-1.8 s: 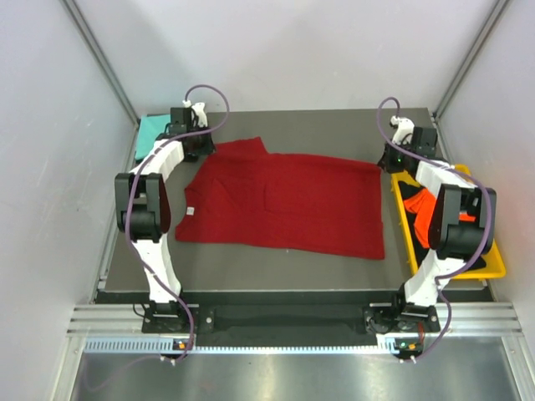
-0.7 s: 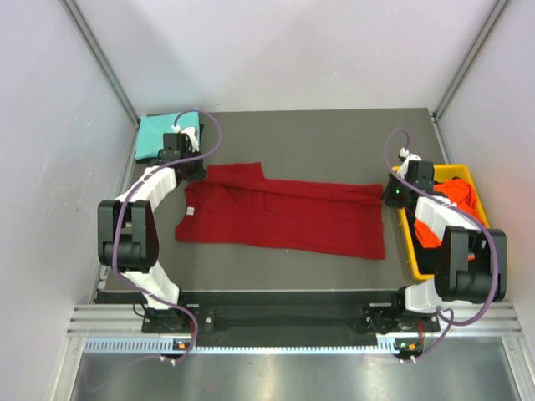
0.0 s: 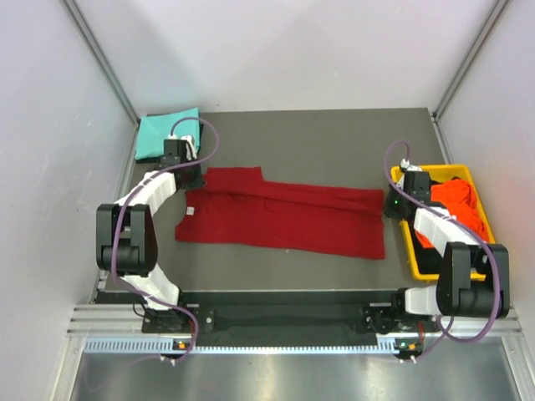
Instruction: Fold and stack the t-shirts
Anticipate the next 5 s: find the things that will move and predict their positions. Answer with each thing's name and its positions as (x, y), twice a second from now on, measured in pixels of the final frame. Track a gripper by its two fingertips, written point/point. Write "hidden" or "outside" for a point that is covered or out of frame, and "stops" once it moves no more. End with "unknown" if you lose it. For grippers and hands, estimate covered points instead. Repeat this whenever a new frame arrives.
robot's left gripper: (202, 185)/(202, 185) (192, 197)/(201, 195) (200, 184)/(211, 181) (202, 176)/(213, 173) (210, 175)/(219, 173) (213, 169)/(218, 168) (217, 170)/(217, 170) (206, 170)/(214, 168) (213, 171)/(213, 171) (212, 162)/(212, 162) (211, 187)/(211, 187)
robot's right gripper: (383, 211)/(383, 211) (379, 222)/(385, 223) (333, 189)/(337, 190) (273, 173)/(281, 173) (257, 169)/(266, 169) (253, 168)/(260, 169) (254, 172)/(255, 172) (254, 173)/(254, 173) (254, 173)/(254, 173) (255, 169)/(255, 169) (254, 189)/(254, 189)

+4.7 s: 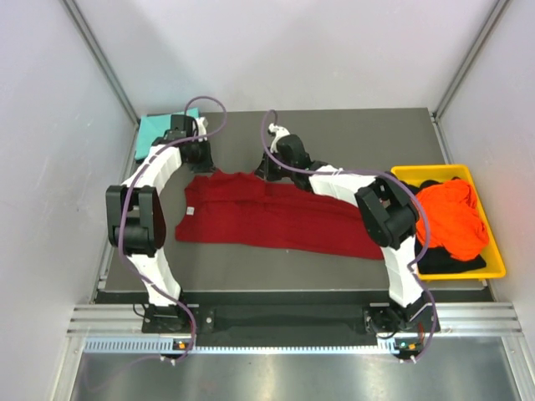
robot's left gripper: (215, 170)/(215, 170) (209, 196)/(209, 196) (208, 207)/(208, 207) (206, 215)/(206, 215) (207, 212)/(207, 212) (210, 205)/(210, 205) (208, 199)/(208, 199) (211, 196)/(211, 196) (212, 194)/(212, 194) (212, 185)/(212, 185) (211, 186)/(211, 186)
robot's right gripper: (255, 174)/(255, 174) (254, 196)/(254, 196) (256, 203)/(256, 203) (254, 214)/(255, 214) (252, 211)/(255, 211) (253, 210)/(253, 210) (263, 213)/(263, 213) (262, 207)/(262, 207) (258, 201)/(258, 201) (262, 206)/(262, 206) (259, 206)/(259, 206)

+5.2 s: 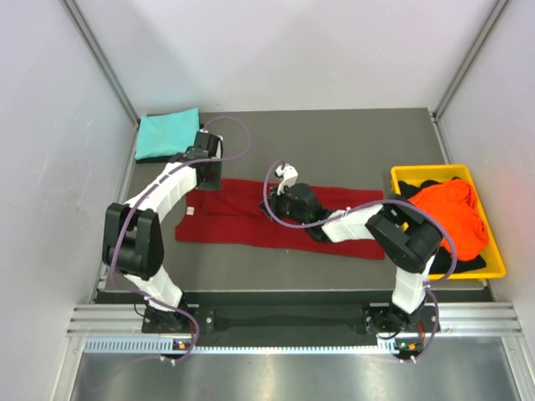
robot's left gripper: (212, 189)/(212, 189) (214, 189)/(214, 189) (201, 184)/(213, 185) (207, 200)/(220, 198) (211, 208)/(222, 206) (208, 206)/(219, 204) (206, 202)/(217, 200) (205, 201)/(217, 200) (208, 186)/(222, 184) (207, 187)/(220, 185) (209, 182)/(222, 180)
robot's right gripper: (259, 204)/(259, 204) (257, 194)/(257, 194) (260, 195)/(268, 192) (260, 205)/(265, 203) (259, 212)/(265, 209) (257, 212)/(262, 210) (263, 211)/(263, 211) (264, 213)/(268, 211) (293, 193)/(295, 192) (356, 211)/(357, 211) (363, 202)/(368, 203)

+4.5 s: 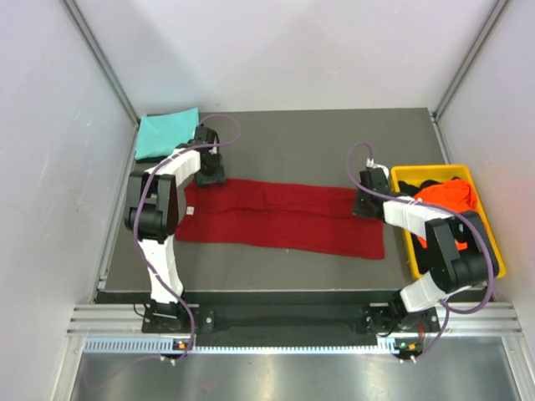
robot's left gripper: (207, 187)/(220, 185) (210, 182)/(222, 180) (210, 180)/(222, 178) (212, 174)/(224, 171) (212, 173)/(224, 171) (212, 159)/(224, 157) (191, 192)/(204, 189) (191, 183)/(200, 180) (202, 178)/(202, 178) stops
robot's right gripper: (357, 210)/(359, 211) (363, 199)/(368, 201) (366, 196)/(370, 198) (370, 193)/(376, 196) (376, 190)/(379, 192) (371, 175)/(382, 179) (355, 175)/(374, 182) (346, 174)/(365, 180) (337, 176)/(356, 181) stops

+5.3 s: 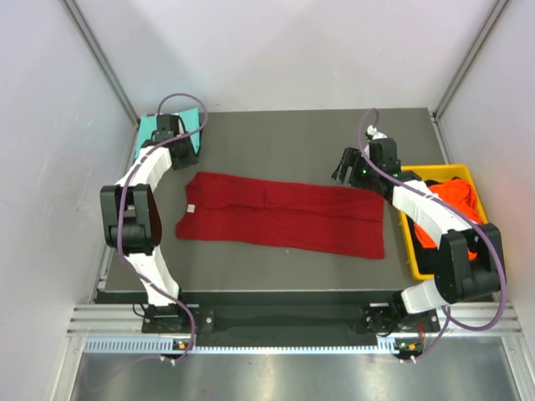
red t-shirt: (282, 215) (282, 215) (282, 214) (285, 210) (293, 197) (296, 190) stops
robot's left gripper: (187, 165)/(196, 163) (187, 182)/(197, 179) (192, 184)/(192, 184) (212, 166)/(212, 166) (237, 138)/(237, 138) (242, 124)/(245, 120) (226, 113)/(235, 108) (270, 184)/(279, 180) (305, 237)/(315, 230) (320, 252)/(329, 245) (326, 256)/(333, 250)
robot's right gripper: (333, 176)/(353, 181) (332, 174)/(353, 179) (333, 174)/(354, 178) (335, 173)/(356, 177) (326, 174)/(347, 178) (324, 169)/(345, 173) (323, 170)/(344, 174) (354, 164)/(377, 171) (378, 167)/(400, 178) (381, 172)/(404, 183) (381, 174)/(404, 185)

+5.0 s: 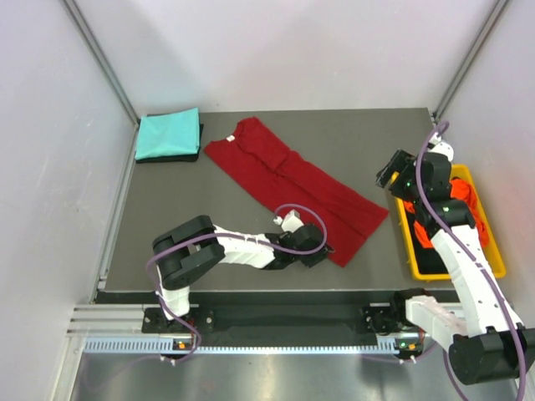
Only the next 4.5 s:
red t-shirt: (295, 190) (295, 190) (293, 193) (280, 205) (272, 210) (271, 210) (270, 210) stops
robot's left gripper: (325, 256)/(333, 250) (330, 256)/(333, 253) (322, 261)/(322, 261) (275, 275)/(275, 275) (254, 282)/(254, 282) (254, 280)/(254, 280) (251, 280)/(251, 280) (248, 280)/(248, 280) (244, 280)/(244, 280) (243, 280)/(243, 280)
robot's right gripper: (381, 174)/(404, 185) (381, 175)/(404, 186) (379, 176)/(401, 186) (361, 190)/(382, 196) (314, 161)/(328, 164) (289, 136)/(298, 139) (275, 131)/(284, 134) (272, 134)/(279, 137) (271, 130)/(275, 134) (274, 132)/(274, 132)

